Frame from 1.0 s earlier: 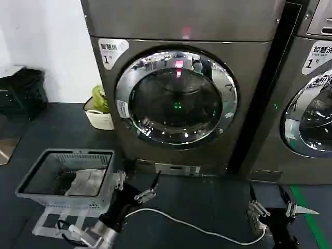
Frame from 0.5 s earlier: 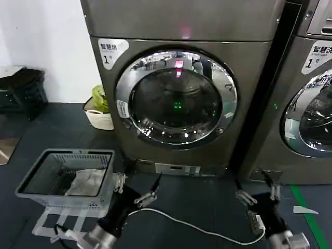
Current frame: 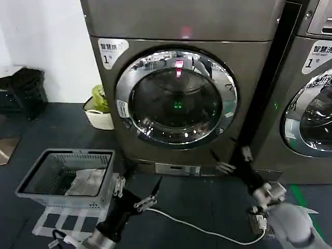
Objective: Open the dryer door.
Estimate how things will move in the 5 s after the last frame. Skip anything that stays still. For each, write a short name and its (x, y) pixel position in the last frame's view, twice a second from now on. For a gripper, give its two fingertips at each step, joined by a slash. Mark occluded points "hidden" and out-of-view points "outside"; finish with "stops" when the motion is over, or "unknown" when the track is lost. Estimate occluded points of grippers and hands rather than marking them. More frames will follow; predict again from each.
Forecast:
round chrome and glass dryer door: (177, 99) (177, 99) (177, 99) (177, 99) (177, 99) (177, 99) (175, 100) (173, 106) (176, 122) (191, 138) (202, 145)
left gripper: (136, 164)/(162, 176) (135, 164)/(161, 177) (134, 165)/(160, 177) (132, 165)/(158, 176) (129, 164)/(157, 175) (122, 164)/(149, 175) (93, 167)/(120, 176) (59, 160)/(88, 164) (63, 148)/(91, 153) (89, 142)/(114, 151) (126, 143)/(150, 156)
right gripper: (211, 150)/(231, 138) (184, 139)/(203, 123) (163, 127)/(181, 113) (148, 123)/(165, 108) (134, 120)/(151, 104) (123, 120)/(138, 102) (118, 126)/(132, 106) (119, 145)/(129, 121) (138, 180)/(143, 148) (170, 205)/(167, 168) outside

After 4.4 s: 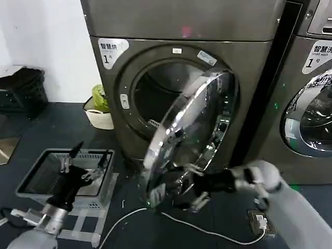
round chrome and glass dryer door: (189, 137) (200, 143) (212, 150) (235, 156) (269, 157) (286, 149) (294, 142) (296, 136) stops
left gripper: (82, 142)/(107, 150) (119, 143)/(143, 155) (155, 143)/(178, 160) (194, 143)/(217, 166) (236, 142)/(258, 170) (267, 142)/(285, 169) (281, 143)/(298, 170) (289, 146)/(311, 173) (223, 149)/(237, 176) (144, 155)/(148, 177) (95, 165)/(85, 180)

